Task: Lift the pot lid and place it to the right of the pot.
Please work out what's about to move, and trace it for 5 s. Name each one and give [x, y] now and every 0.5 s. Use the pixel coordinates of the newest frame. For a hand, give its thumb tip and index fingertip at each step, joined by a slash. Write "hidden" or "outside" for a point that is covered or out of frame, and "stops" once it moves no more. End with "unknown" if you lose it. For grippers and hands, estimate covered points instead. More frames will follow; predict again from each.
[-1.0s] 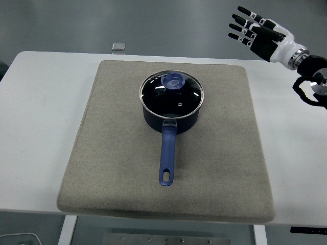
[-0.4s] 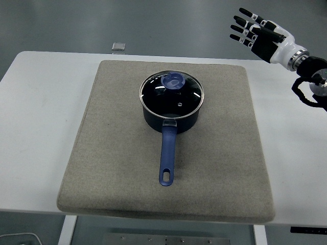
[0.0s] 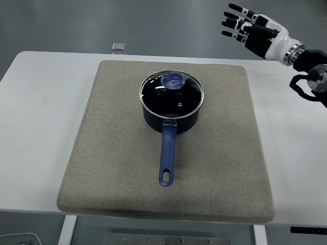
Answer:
glass lid with blue knob: [172, 94] [172, 94] [172, 94] [172, 94] [172, 94] [172, 94] [172, 95] [173, 95] [172, 94] [175, 89] [191, 81]
black and white robot hand: [227, 20]/[229, 5] [208, 21]/[214, 0] [184, 50]/[174, 18] [183, 84]/[160, 57] [183, 95]/[155, 74] [184, 94]/[158, 74] [184, 94]/[162, 75] [184, 93]/[163, 77] [183, 91]/[163, 75] [186, 86]/[166, 70] [202, 77]/[183, 61]

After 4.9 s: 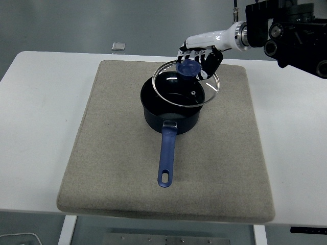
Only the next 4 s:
glass lid with blue knob: [186, 83] [209, 73] [226, 77] [236, 86] [234, 97] [230, 102] stops
black and white robot hand: [197, 79]/[177, 63] [218, 70]/[202, 53] [234, 75]/[220, 57] [243, 84]/[231, 68] [240, 95]/[229, 79] [235, 100]/[222, 78] [218, 85]/[206, 57] [210, 47]/[209, 23] [218, 32]/[221, 16]

